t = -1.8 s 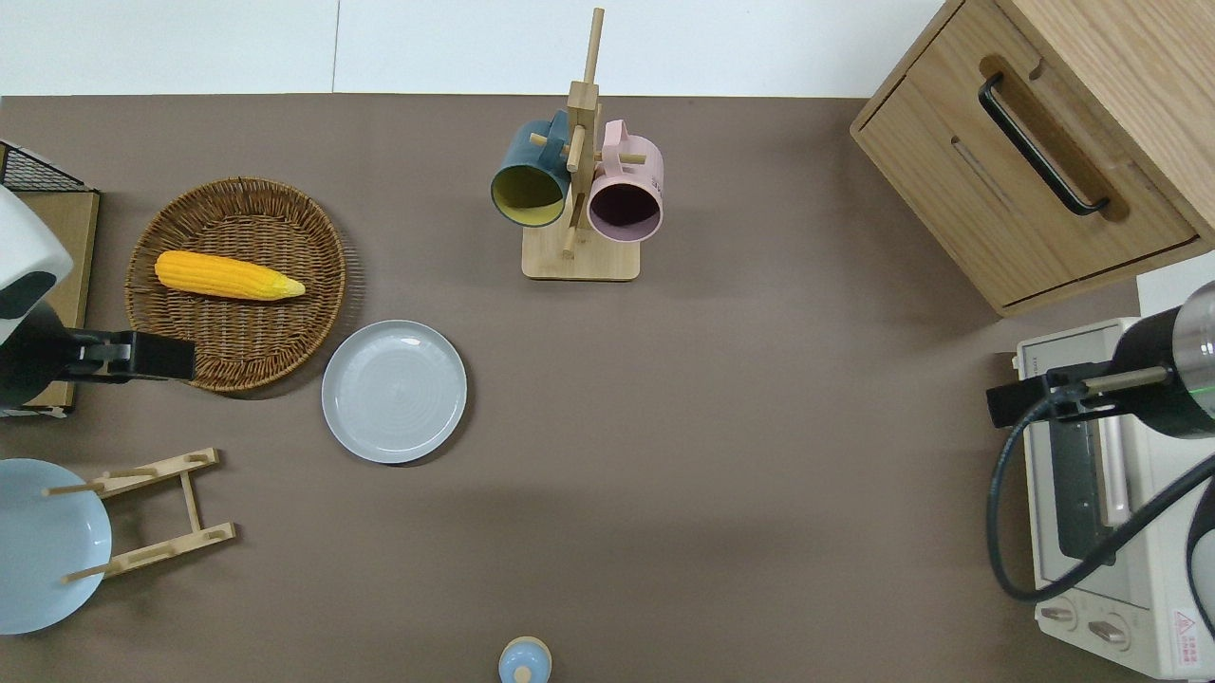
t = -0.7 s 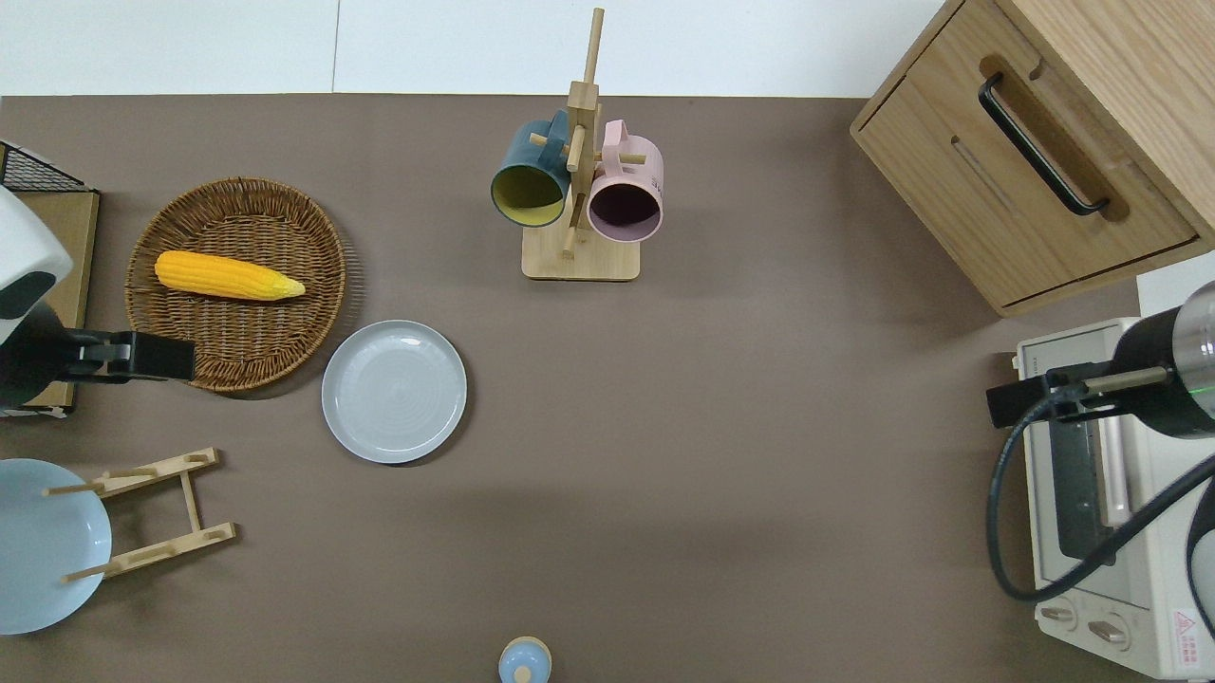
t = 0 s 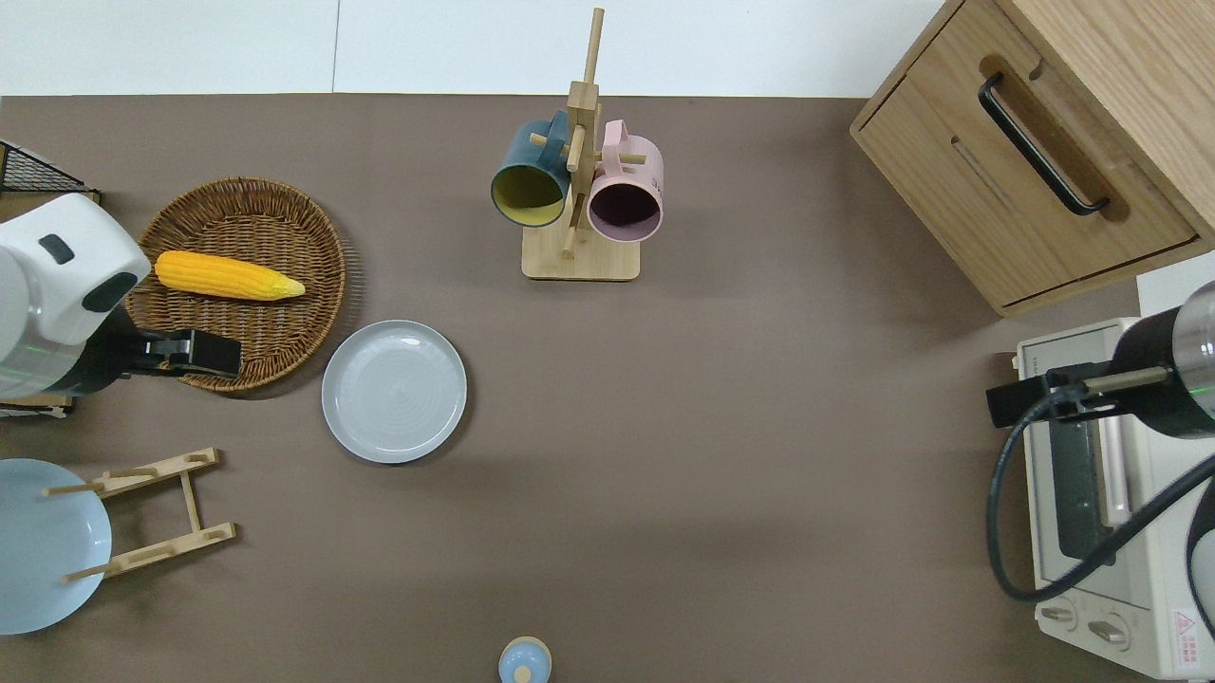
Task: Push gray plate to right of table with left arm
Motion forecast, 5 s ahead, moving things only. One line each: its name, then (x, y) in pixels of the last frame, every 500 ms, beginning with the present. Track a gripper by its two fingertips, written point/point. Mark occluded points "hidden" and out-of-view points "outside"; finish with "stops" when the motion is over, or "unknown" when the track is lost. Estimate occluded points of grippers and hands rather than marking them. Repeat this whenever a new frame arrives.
gray plate: (395, 391) (395, 391) (395, 391) (395, 391) (395, 391) (395, 391) (395, 391) (395, 391) (400, 392) (442, 400) (494, 412)
robot's left gripper: (228, 368)/(129, 369) (276, 370)/(190, 373) (303, 387)/(226, 394) (324, 399)/(253, 407) (334, 403)/(264, 413) (351, 408)/(285, 420) (356, 409)/(297, 422) (339, 411)/(331, 413) (338, 410)/(334, 411) (382, 414)/(378, 415) (434, 426)/(430, 426)

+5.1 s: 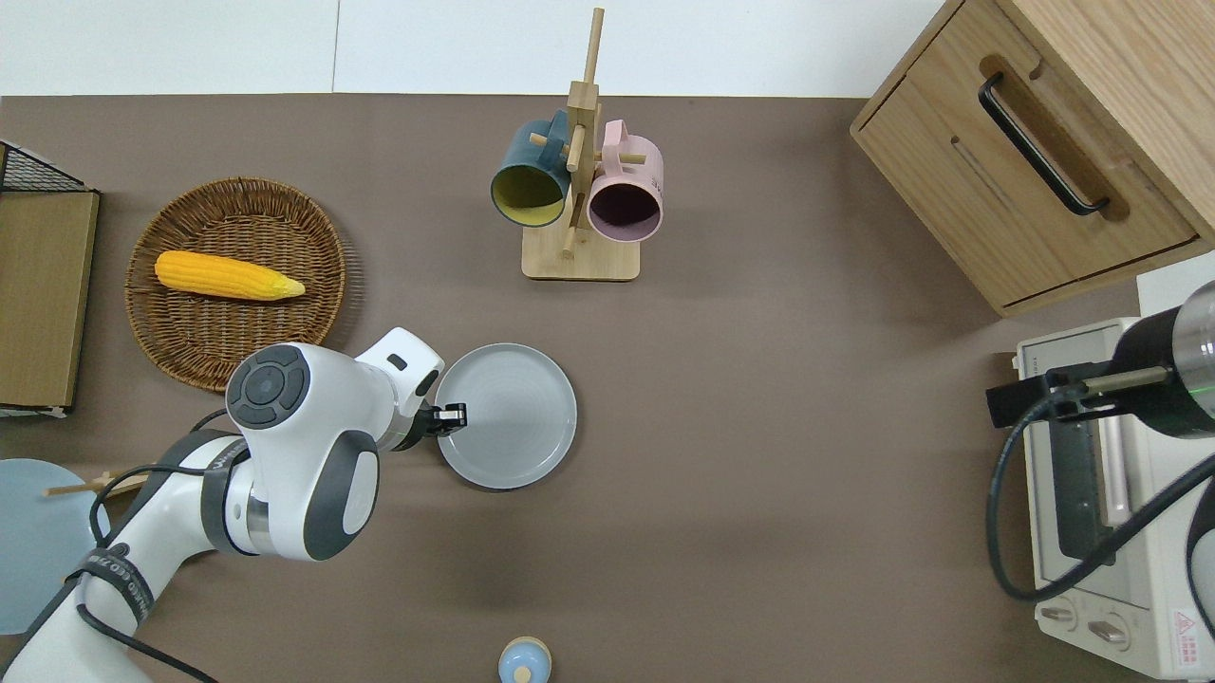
gray plate: (505, 415) (566, 433) (623, 440) (670, 442) (717, 444) (748, 446) stops
robot's left gripper: (443, 428)/(439, 428) (501, 446)/(497, 446) (558, 452)/(555, 453) (632, 454)/(629, 455) (679, 463)/(676, 464) (694, 459)/(677, 463) (717, 446)/(656, 465) (706, 435)/(642, 457) (653, 424)/(586, 451) (538, 406)/(464, 432) (363, 376)/(284, 393)

